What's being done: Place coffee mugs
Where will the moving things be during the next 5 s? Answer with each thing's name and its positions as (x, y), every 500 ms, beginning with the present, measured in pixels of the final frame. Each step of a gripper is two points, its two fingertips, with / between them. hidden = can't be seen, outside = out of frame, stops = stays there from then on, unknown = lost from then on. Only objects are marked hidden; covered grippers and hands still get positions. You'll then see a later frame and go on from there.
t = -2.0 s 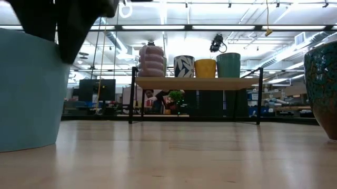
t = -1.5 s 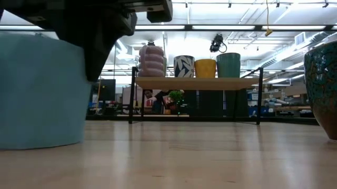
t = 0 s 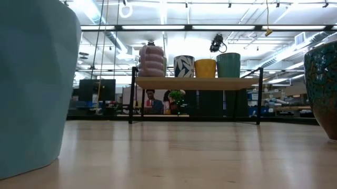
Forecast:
light blue faceted pot: (24, 83) (21, 83) (21, 83) (21, 83) (22, 75) (108, 33) (170, 30) (146, 62) (113, 80) (105, 82) (102, 86)
robot's left gripper: outside outside outside outside outside outside outside (134, 42)/(134, 42) (102, 46)/(100, 44) (87, 51)/(84, 49) (87, 49)/(70, 35)

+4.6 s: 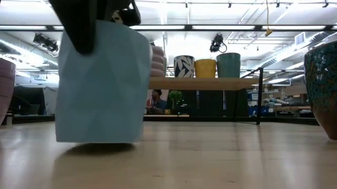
light blue faceted pot: (103, 82) (101, 87) (100, 89) (100, 89) (98, 90) (83, 88) (61, 85) (51, 83) stops
robot's left gripper: (83, 53)/(80, 50) (87, 38)/(69, 20) (122, 3)/outside (144, 68)/(144, 63) (138, 85)/(136, 83) (92, 90)/(90, 88) (6, 70)/outside outside outside outside outside

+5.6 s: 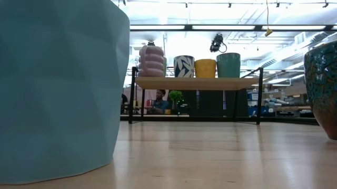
light blue faceted pot: (53, 84) (84, 83) (116, 82) (154, 59) (187, 37) (183, 49) (180, 56) (180, 60) (180, 63) stops
robot's left gripper: outside (4, 17)/outside (66, 37)/(65, 36) (170, 9)/(170, 9) (182, 24)/(182, 24) (179, 39)/(179, 39) (177, 47)/(177, 47) (175, 50)/(174, 50) (176, 53)/(175, 53) stops

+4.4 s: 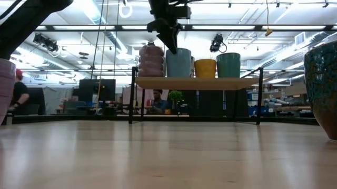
robot's left gripper: (175, 53)/(175, 53) (177, 51)/(176, 52) (178, 43)/(178, 43) outside outside outside outside outside outside outside outside

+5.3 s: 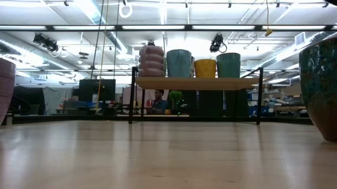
teal and brown glazed pot: (329, 88) (329, 88) (329, 88) (329, 88) (305, 69) (265, 37) (221, 43) (212, 43) (211, 51) (211, 56) (210, 59)
robot's left gripper: outside outside outside outside outside (189, 0)/outside (187, 13)/(187, 10) (145, 15)/(145, 13) (141, 33)/(141, 32) (141, 36)/(141, 35) (141, 37)/(141, 35)
robot's right gripper: outside outside outside outside outside (295, 38)/(288, 40) (235, 40)/(232, 40) (219, 39)/(218, 40) (217, 48)/(216, 49) (215, 48)/(214, 49) (218, 54)/(216, 55)

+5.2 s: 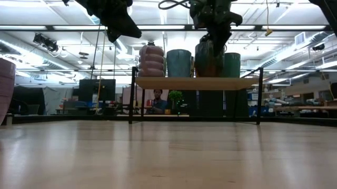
robot's left gripper: (141, 37)/(141, 35) (139, 37)/(139, 36) (139, 38)/(139, 36) (138, 39)/(138, 37) (136, 38)/(136, 36) (133, 28)/(133, 26) (102, 44)/(103, 41) (84, 41)/(82, 32) (89, 34)/(88, 24) (96, 29)/(95, 20) (81, 20)/(80, 8)
robot's right gripper: (216, 55)/(214, 56) (214, 55)/(212, 57) (214, 55)/(211, 57) (214, 55)/(211, 57) (215, 53)/(212, 56) (213, 48)/(210, 51) (212, 48)/(209, 50) (209, 47)/(206, 50) (212, 47)/(208, 50) (214, 38)/(210, 40) (217, 20)/(214, 25)

